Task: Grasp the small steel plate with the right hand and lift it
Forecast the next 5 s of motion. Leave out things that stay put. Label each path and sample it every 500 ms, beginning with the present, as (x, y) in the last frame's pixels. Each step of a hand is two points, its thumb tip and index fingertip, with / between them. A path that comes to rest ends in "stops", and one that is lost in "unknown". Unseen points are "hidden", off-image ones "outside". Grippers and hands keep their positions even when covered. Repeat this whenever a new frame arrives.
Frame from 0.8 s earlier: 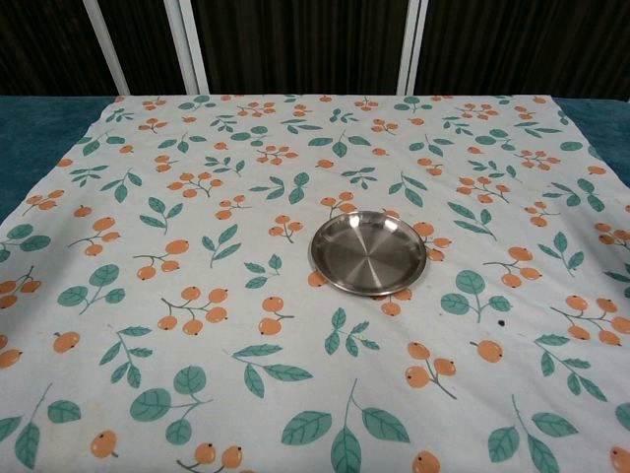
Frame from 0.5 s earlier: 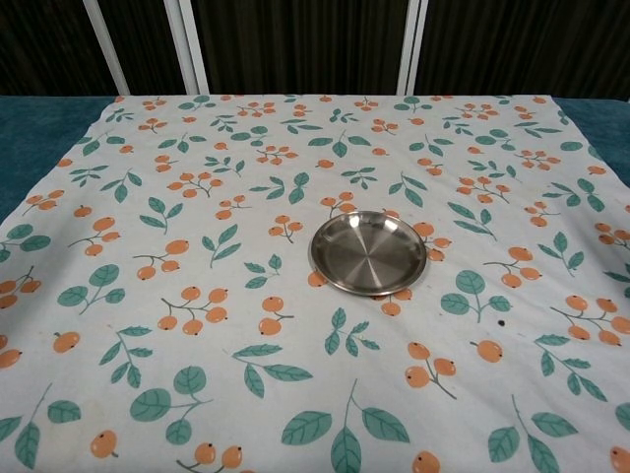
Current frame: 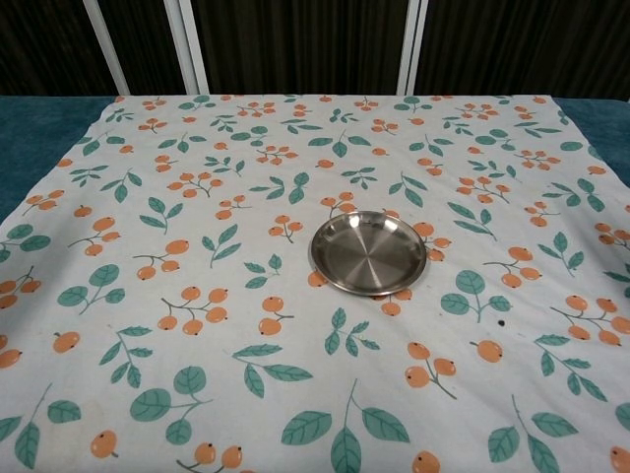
right robot hand: outside outside outside (603, 242)/(613, 169) (532, 264)/(510, 203) (456, 285)/(425, 243) (428, 288)/(406, 254) (427, 302)/(407, 272) (411, 302)/(397, 281) (397, 302)/(387, 284) (388, 298)/(383, 286)

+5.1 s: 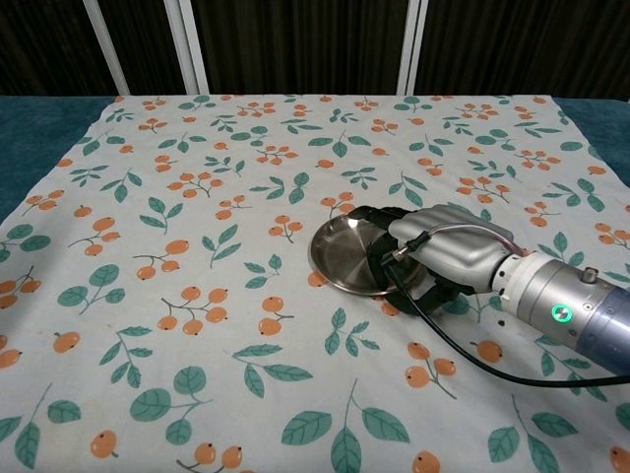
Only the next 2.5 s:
small steel plate: (368, 253) (368, 252) (367, 244) (370, 228) (379, 192) (392, 131)
right robot hand: (387, 297)/(383, 287) (388, 293)/(384, 284) (389, 276)/(386, 268) (397, 242)/(395, 235) (408, 191)/(406, 183) (419, 126)/(418, 119)

